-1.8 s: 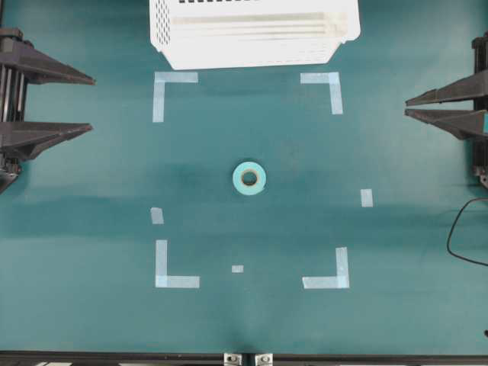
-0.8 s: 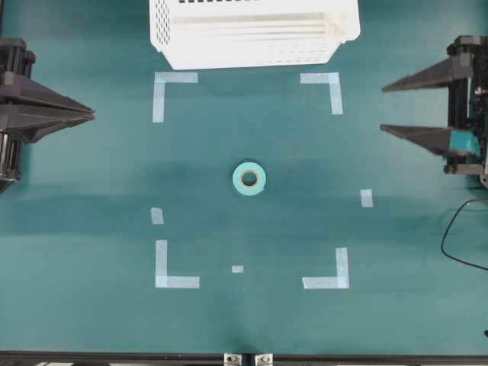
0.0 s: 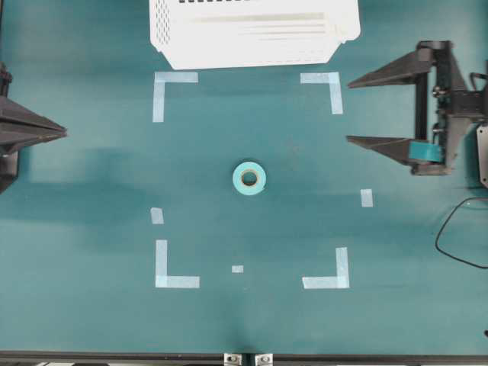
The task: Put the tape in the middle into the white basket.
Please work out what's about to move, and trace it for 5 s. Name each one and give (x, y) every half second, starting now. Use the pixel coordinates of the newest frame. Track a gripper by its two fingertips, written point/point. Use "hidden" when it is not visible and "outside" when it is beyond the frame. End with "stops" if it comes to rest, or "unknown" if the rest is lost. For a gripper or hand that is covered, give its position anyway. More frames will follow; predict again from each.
robot's left gripper: (65, 128)/(65, 128) (69, 137)/(69, 137) stops
robot's right gripper: (355, 144)/(354, 81) (311, 154)/(312, 94) (298, 163)/(299, 106) (283, 176)/(282, 121) (267, 188)/(266, 134) (259, 195)/(259, 144) (255, 198)/(257, 149) (249, 202)/(252, 155) (248, 204)/(251, 158) (246, 204)/(250, 158) (248, 195)/(251, 164)

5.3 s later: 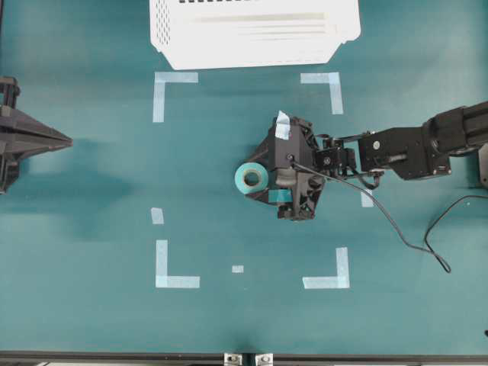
teal tape roll: (252, 178) (249, 172) (253, 157) (256, 143) (260, 128) (271, 59) (281, 18) (284, 0) (286, 0) (287, 5) (287, 17)
robot's right gripper: (248, 194)/(251, 163) (246, 190)/(249, 156) (251, 184)/(253, 147) (255, 181)/(256, 143) (256, 150)/(259, 112) (264, 74)/(274, 39) (274, 27)/outside (282, 3)/outside (283, 1)/outside (280, 8)/outside (284, 50)/outside

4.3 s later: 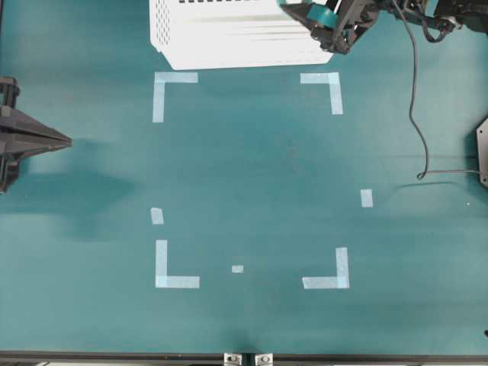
teal tape roll: (287, 0) (287, 12) (287, 23) (287, 35) stops
robot's right gripper: (280, 7)/outside (281, 18)/outside (293, 100)/(301, 41) (323, 118)/(328, 58) (390, 128)/(395, 68) (423, 143)/(426, 87) (423, 152)/(426, 99) (425, 159)/(426, 106) (427, 164)/(427, 110) stops

